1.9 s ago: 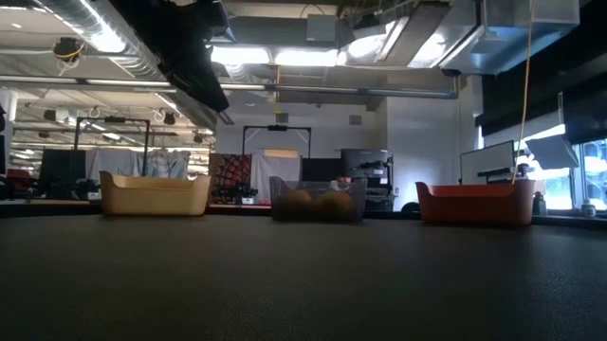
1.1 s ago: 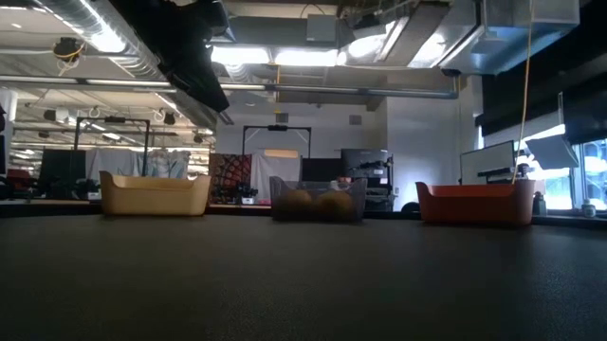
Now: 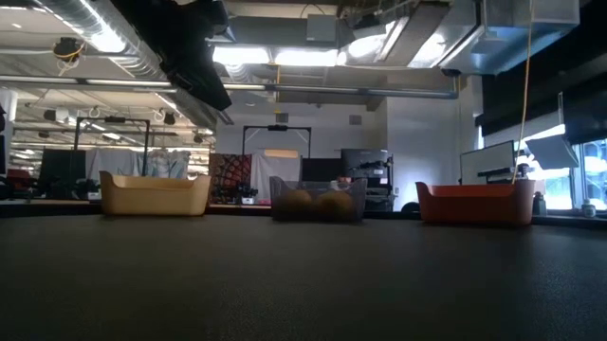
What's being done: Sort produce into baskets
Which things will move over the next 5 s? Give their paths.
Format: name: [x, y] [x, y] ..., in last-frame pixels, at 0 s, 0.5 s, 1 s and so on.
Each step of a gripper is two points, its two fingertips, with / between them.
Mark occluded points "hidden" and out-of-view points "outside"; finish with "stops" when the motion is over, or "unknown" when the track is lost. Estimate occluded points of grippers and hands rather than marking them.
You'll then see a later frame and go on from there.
left gripper: [222, 110]/[230, 104] [222, 110]/[230, 104] [222, 110]/[230, 104] [222, 110]/[230, 104] [222, 110]/[229, 104] [222, 108]/[229, 103] [221, 107]/[228, 102] [220, 105]/[227, 100] [167, 81]/[191, 81] [137, 54]/[174, 58] [152, 44]/[186, 49]
right gripper: outside [542, 143]/[579, 156] [491, 145]/[517, 157] [465, 151]/[482, 160] [451, 156]/[461, 163] [439, 152]/[450, 157] [427, 148]/[438, 150] [413, 137]/[422, 139] [395, 111]/[399, 116] [390, 115]/[395, 120] [389, 124]/[393, 129]

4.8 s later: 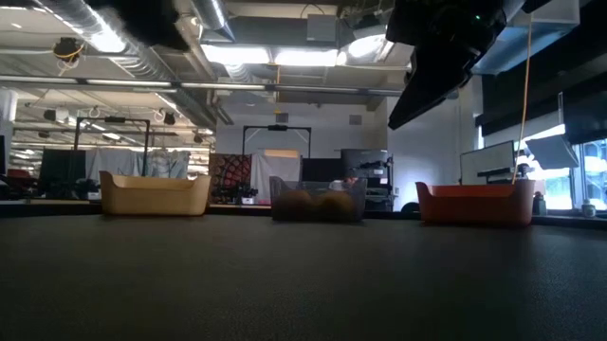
left gripper: [152, 44]/[186, 49] outside outside [175, 23]/[180, 19] [151, 35]/[157, 31] [52, 55]/[61, 51] [47, 28]/[64, 23] outside outside outside outside
right gripper: [389, 124]/[394, 129] [388, 124]/[393, 129] [388, 124]/[393, 129] [388, 124]/[393, 129] [384, 121]/[388, 125] [383, 119]/[387, 124] [380, 116]/[385, 121] stops

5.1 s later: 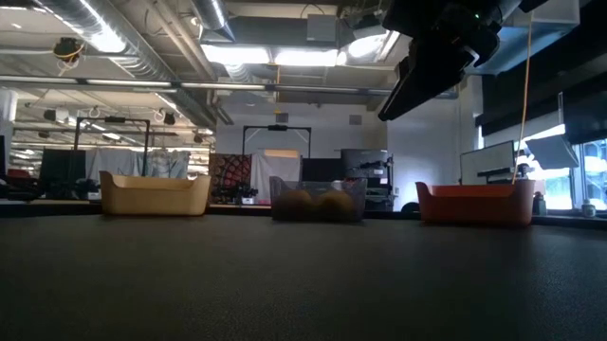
yellow lemon: hidden hidden hidden hidden hidden [222, 113] [251, 132] [280, 151] [296, 170] [294, 188] [293, 196]
left gripper: outside outside outside outside outside [220, 98]/[231, 90] [251, 121]/[255, 114] [281, 144]/[279, 139] [299, 163]/[292, 158] [299, 174]/[289, 170] [295, 166]/[287, 162]
right gripper: [378, 116]/[383, 120] [378, 116]/[383, 120] [378, 116]/[383, 120] [376, 112]/[380, 118] [373, 108]/[378, 116] [370, 106]/[375, 115] [366, 110]/[371, 118] [363, 115]/[367, 121] [360, 117]/[364, 123] [360, 117]/[364, 123] [383, 113]/[386, 118]

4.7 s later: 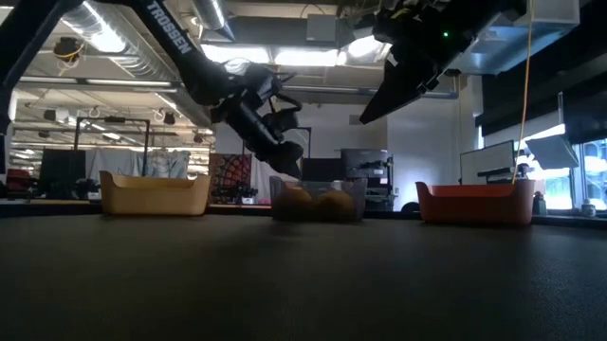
left gripper: [299, 178]/[287, 174] [293, 159]/[287, 154] [287, 139]/[287, 134] [285, 123]/[290, 115] [287, 114]/[294, 102] [287, 113]/[294, 100] [286, 115]/[292, 103] [284, 119]/[289, 108] [284, 120]/[288, 110] [284, 120]/[288, 110] [286, 116]/[292, 104]
right gripper: [360, 117]/[364, 123] [397, 110]/[401, 115] [434, 102]/[438, 107] [456, 98]/[460, 102] outside outside outside outside outside outside outside

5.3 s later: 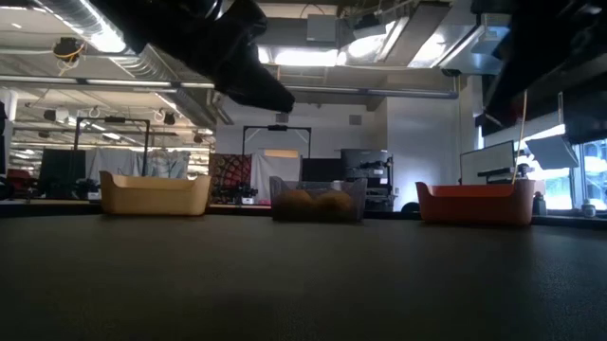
red strawberry: [504, 116] [427, 95] [368, 58] [352, 52] [335, 46] [322, 42] [321, 48] [320, 53] [309, 87] [271, 139] [214, 149]
left gripper: [287, 113]/[294, 99] [300, 92]/[305, 79] [321, 73]/[329, 54] [329, 65]/[325, 47] [337, 57]/[321, 40] [343, 53]/[318, 36] [341, 60]/[322, 48] [340, 68]/[326, 59] [326, 104]/[319, 95] [276, 160]/[278, 154] [212, 167]/[217, 163]
right gripper: [487, 112]/[501, 112] [414, 91]/[427, 90] [359, 51]/[371, 49] [342, 44]/[352, 42] [325, 36]/[333, 34] [316, 31]/[325, 30] [341, 35]/[364, 39] [366, 39]/[403, 47] [416, 101]/[457, 105] [465, 223]/[471, 227] [461, 232]/[469, 237]

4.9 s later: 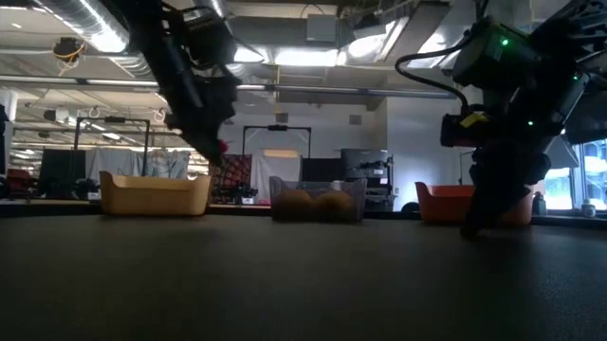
red strawberry: [219, 148] [193, 156] [172, 168] hidden hidden hidden hidden hidden hidden hidden hidden
left gripper: [217, 166]/[223, 162] [190, 171]/[196, 167] [167, 181]/[174, 179] [155, 190]/[166, 188] [169, 167]/[182, 168] [201, 130]/[209, 123] [207, 109]/[213, 104] [199, 66]/[205, 61] outside outside outside
right gripper: [462, 232]/[469, 237] [458, 232]/[465, 237] [456, 232]/[464, 237] [455, 232]/[463, 237] [451, 230]/[458, 236] [449, 230]/[456, 236] [445, 229]/[450, 234] [440, 224]/[445, 229] stops

